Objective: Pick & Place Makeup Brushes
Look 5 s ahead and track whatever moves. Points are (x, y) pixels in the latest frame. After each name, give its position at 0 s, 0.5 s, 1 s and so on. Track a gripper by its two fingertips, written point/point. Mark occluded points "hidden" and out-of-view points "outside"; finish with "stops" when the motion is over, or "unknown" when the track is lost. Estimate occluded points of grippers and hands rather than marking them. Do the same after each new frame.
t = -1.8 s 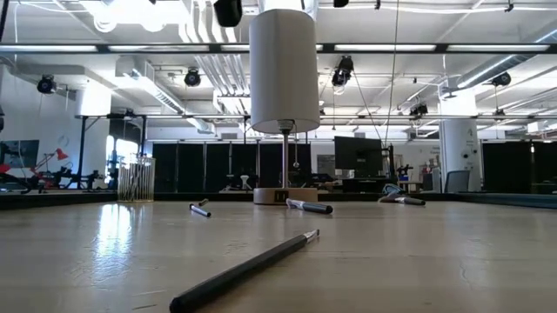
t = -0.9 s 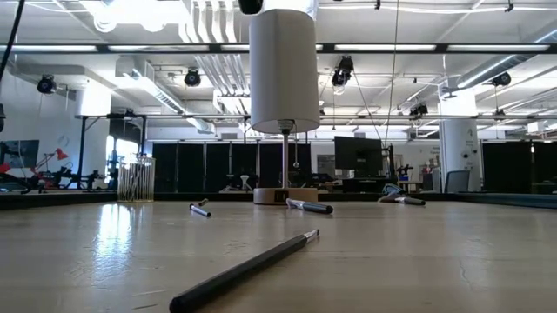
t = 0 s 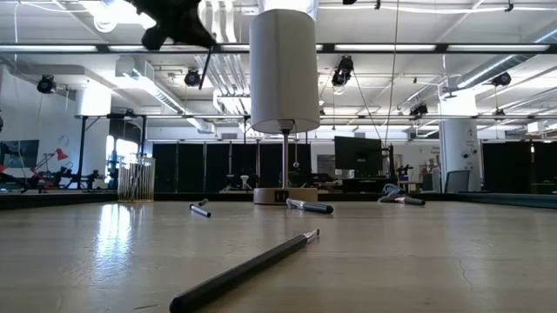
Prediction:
slim black makeup brush: (206, 66) (166, 131) (144, 156) (141, 163) (138, 171) (136, 178) stops
thick black and silver makeup brush: (309, 206) (309, 206) (309, 206) (309, 206) (309, 206) (309, 206) (312, 206) (315, 206) (319, 206) (305, 118) hidden
robot's left gripper: (213, 49)/(213, 48) (169, 111)/(169, 110) (152, 131)/(152, 131) (147, 146)/(150, 146) (155, 124)/(156, 124) (178, 93)/(178, 93) (183, 105)/(183, 104) (183, 106)/(183, 106) (183, 105)/(183, 105) (190, 80)/(190, 77) (225, 10)/outside
robot's right gripper: outside outside outside outside outside (335, 92)/(335, 92) (314, 150)/(317, 152) (289, 195)/(304, 198) (293, 210)/(295, 210) (280, 116)/(281, 116) outside

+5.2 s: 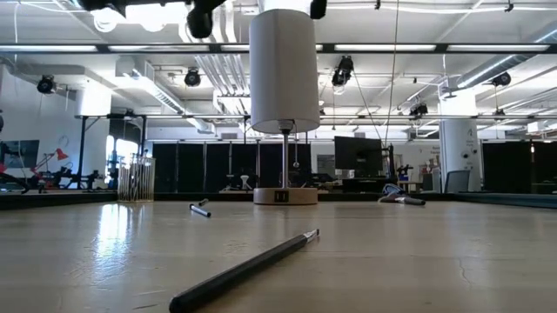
thick black and silver makeup brush: hidden hidden hidden hidden hidden (151, 140) (146, 153) (140, 170) stops
robot's left gripper: outside outside outside outside (210, 62)/(211, 61) (162, 119)/(163, 119) (141, 140)/(143, 140) (140, 149)/(146, 149) (158, 117)/(159, 117) (181, 123)/(181, 123) (186, 169)/(186, 169)
robot's right gripper: outside outside outside outside outside outside outside outside (318, 2)/(318, 2) (341, 44)/(341, 44) (361, 42)/(361, 42)

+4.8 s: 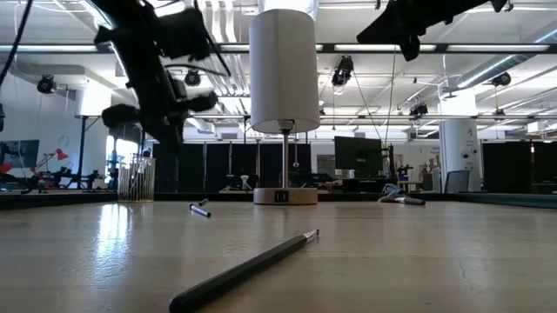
small black makeup brush: (203, 203) (203, 203) (203, 203) (197, 179) (190, 149) (184, 120) (167, 120) (151, 119) (146, 133) (143, 150) (138, 171)
robot's left gripper: (180, 155)/(180, 155) (190, 190)/(192, 190) (195, 194)/(203, 193) (199, 202)/(206, 201) (202, 188)/(202, 188) (194, 109)/(194, 109) (165, 84)/(165, 84) (150, 103)/(150, 103) (157, 117)/(157, 117) (154, 133)/(154, 133) (149, 146)/(149, 146)
robot's right gripper: (357, 40)/(357, 40) (361, 43)/(361, 43) (361, 44)/(361, 44) (361, 44)/(361, 44) (361, 45)/(361, 45) (361, 45)/(361, 45) (358, 36)/(358, 36) (357, 26)/(357, 26) (358, 17)/(358, 17) (358, 13)/(358, 13) (360, 12)/(360, 12)

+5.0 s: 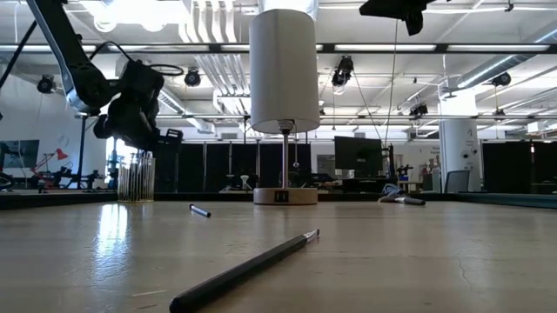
slim black makeup brush: hidden hidden hidden hidden hidden hidden hidden hidden (84, 203) (219, 137) (327, 55)
robot's left gripper: (149, 146)/(149, 146) (147, 138)/(152, 138) (169, 110)/(171, 110) (183, 115)/(183, 115) (144, 139)/(144, 139) (18, 200)/(20, 200) outside outside (19, 201)/(20, 201) (258, 111)/(258, 111) (319, 24)/(319, 24)
robot's right gripper: (360, 12)/(360, 12) (366, 17)/(366, 17) (373, 31)/(373, 31) (376, 53)/(376, 53) (370, 66)/(370, 66) (368, 68)/(368, 68) (369, 66)/(369, 66) (368, 66)/(368, 66) (375, 71)/(375, 71) (383, 65)/(383, 65) (366, 35)/(366, 48)

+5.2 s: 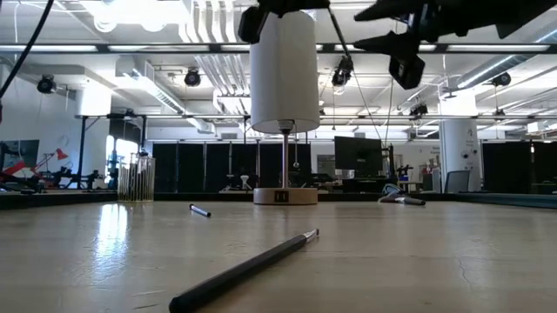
slim black makeup brush: (338, 30) hidden hidden hidden hidden hidden hidden (187, 96) (178, 112) (162, 139) (146, 166)
robot's left gripper: (323, 6)/(323, 6) outside outside outside outside outside outside (227, 26)/(228, 26) (157, 101)/(157, 101) (148, 127)/(148, 127) (147, 140)/(153, 140)
robot's right gripper: (354, 22)/(353, 44) (329, 12)/(328, 26) outside outside outside outside outside outside outside outside outside

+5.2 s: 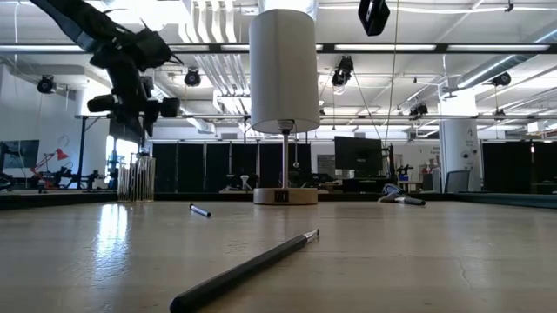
black makeup brush with silver ferrule: hidden hidden hidden hidden hidden hidden hidden hidden (487, 119) (411, 73) (334, 26)
robot's left gripper: (143, 134)/(150, 134) (177, 88)/(177, 88) (206, 70)/(206, 70) (198, 91)/(198, 91) (197, 89)/(197, 89) (197, 89)/(197, 89) (197, 89)/(197, 89) (199, 83)/(199, 83) (205, 60)/(205, 60) (213, 20)/(212, 12) (222, 8)/outside
robot's right gripper: outside (358, 15)/(358, 15) (383, 88)/(383, 88) outside outside outside outside outside (486, 145)/(490, 148) (370, 33)/(370, 34) outside

